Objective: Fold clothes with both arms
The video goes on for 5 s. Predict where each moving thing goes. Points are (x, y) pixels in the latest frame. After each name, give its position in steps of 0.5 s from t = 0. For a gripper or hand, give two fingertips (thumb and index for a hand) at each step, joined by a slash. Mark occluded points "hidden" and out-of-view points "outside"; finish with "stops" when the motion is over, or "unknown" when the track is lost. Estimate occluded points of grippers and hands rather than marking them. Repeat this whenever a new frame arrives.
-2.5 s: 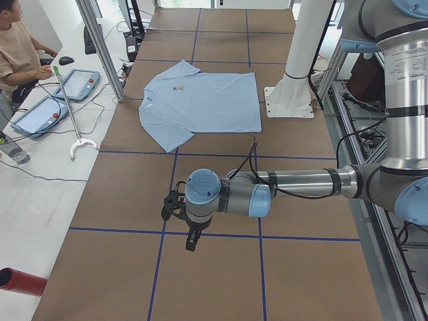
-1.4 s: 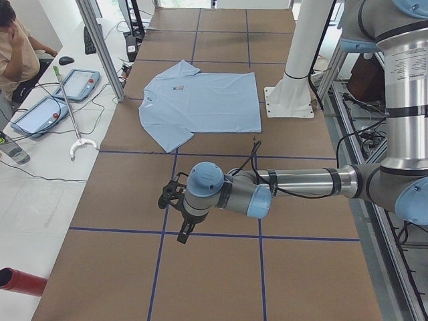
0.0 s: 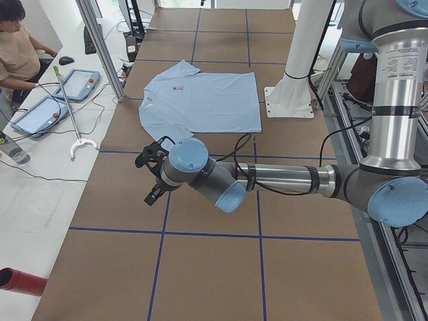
robot's left gripper: (151, 199)/(168, 180) (151, 223)/(165, 203) (162, 219)/(174, 198) stops
robot's right gripper: (202, 7)/(198, 1) (199, 11)/(197, 5) (184, 27)/(183, 22) (179, 52)/(180, 48) (182, 61)/(183, 57) (183, 63)/(183, 59) (183, 62)/(183, 62) (179, 62)/(179, 61) (178, 65)/(178, 65) (179, 74)/(179, 74) (181, 78)/(181, 77)

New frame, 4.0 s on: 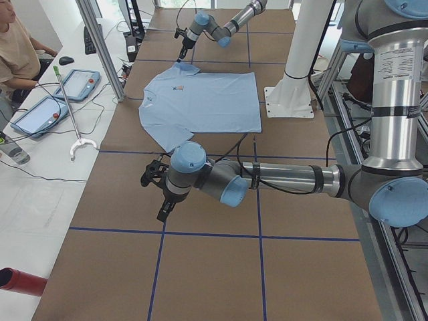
robot's left gripper: (163, 217)/(175, 196) (164, 217)/(176, 196) (165, 217)/(177, 196) (165, 217)/(177, 196) (165, 217)/(177, 196) (165, 217)/(177, 196) (165, 217)/(177, 196) (151, 200)/(165, 180) (144, 161)/(159, 145) (154, 148)/(162, 132) (161, 147)/(162, 138)
robot's right gripper: (178, 64)/(178, 64) (179, 73)/(179, 73) (181, 77)/(181, 77) (180, 79)/(180, 79) (179, 80)/(179, 80) (178, 80)/(178, 80) (173, 79)/(177, 74) (169, 60)/(171, 53) (168, 35)/(168, 29) (174, 19)/(174, 15) (176, 18)/(175, 14)

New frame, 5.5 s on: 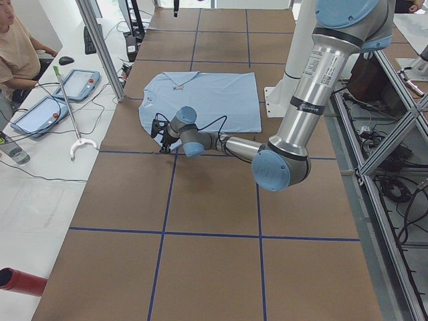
robot's left gripper: (162, 152)/(163, 143) (163, 154)/(164, 145) (166, 154)/(167, 146) (167, 151)/(167, 149) (166, 140)/(166, 140) (175, 122)/(175, 122) (177, 116)/(177, 116) (174, 116)/(174, 116) (172, 113)/(172, 113) (174, 116)/(174, 110) (184, 113)/(186, 101)
robot's right gripper: (176, 18)/(175, 14) (176, 18)/(175, 14) (176, 18)/(175, 14) (176, 18)/(175, 14) (176, 18)/(175, 14) (176, 18)/(175, 14) (175, 18)/(175, 14) (176, 19)/(175, 14) (176, 19)/(176, 14) (177, 19)/(177, 14) (184, 29)/(185, 25)

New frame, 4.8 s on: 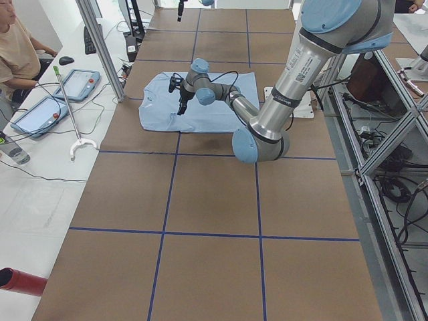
hand on the right: (54, 56)/(59, 55) (56, 52)/(60, 50) (57, 47)/(61, 46) (58, 43)/(62, 42) (56, 43)/(60, 42) (52, 43)/(56, 43) (45, 45)/(50, 45) (39, 47)/(43, 47) (37, 48)/(43, 48) (38, 48)/(44, 49) (36, 48)/(40, 48)
robot's left gripper: (178, 114)/(180, 103) (192, 113)/(194, 99) (218, 121)/(219, 107) (240, 125)/(238, 116) (257, 131)/(255, 123) (262, 132)/(260, 125) (262, 133)/(261, 126) (262, 132)/(260, 127) (260, 133)/(259, 129) (260, 131)/(260, 131) (260, 128)/(260, 128)
robot's right gripper: (179, 22)/(180, 18) (196, 36)/(198, 33) (222, 51)/(225, 48) (240, 62)/(243, 59) (243, 64)/(246, 61) stops

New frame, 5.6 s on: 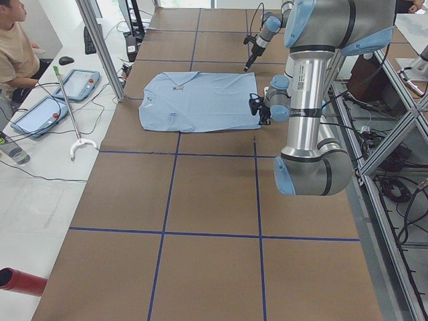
hand on the right: (35, 47)/(39, 47) (35, 47)/(39, 47) (36, 47)/(40, 47) (36, 47)/(40, 47) (38, 48)/(42, 48) (49, 50)/(52, 49) (56, 51)/(60, 51) (56, 54)/(60, 52) (56, 56)/(60, 54) (56, 56)/(60, 55) (45, 48)/(47, 47)
robot's left gripper: (260, 124)/(260, 124) (260, 124)/(260, 124) (260, 124)/(260, 124) (260, 124)/(260, 124) (260, 124)/(260, 123) (262, 119)/(262, 119) (271, 95)/(271, 95) (260, 85)/(260, 85) (232, 84)/(232, 84) (213, 89)/(213, 89) (195, 97)/(195, 96)
robot's right gripper: (245, 72)/(248, 69) (248, 74)/(250, 71) (250, 75)/(252, 72) (250, 75)/(252, 73) (251, 75)/(251, 74) (251, 71)/(251, 71) (256, 51)/(256, 51) (250, 41)/(250, 41) (230, 43)/(230, 43) (210, 45)/(210, 45) (196, 48)/(196, 48)

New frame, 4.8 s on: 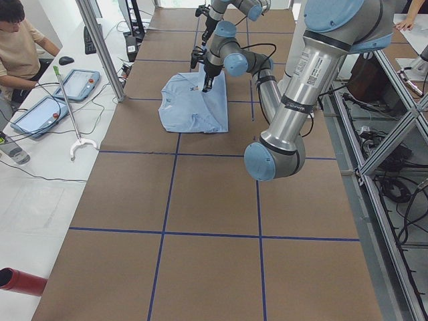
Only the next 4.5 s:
hand on the right: (56, 56)/(60, 55) (31, 38)/(30, 37) (16, 26)/(10, 25) (14, 24)/(8, 24) (13, 23)/(7, 23) (12, 22)/(6, 22) stops
robot's left gripper: (202, 93)/(202, 93) (188, 102)/(188, 102) (174, 114)/(174, 114) (170, 122)/(170, 122) (171, 123)/(171, 121) (187, 125)/(190, 114) (208, 131)/(211, 119) (213, 131)/(214, 124) (215, 132)/(216, 125) (218, 132)/(219, 126)
robot's right gripper: (202, 46)/(202, 46) (190, 50)/(190, 50) (184, 61)/(184, 61) (184, 67)/(184, 66) (184, 68)/(185, 66) (182, 68)/(186, 60) stops

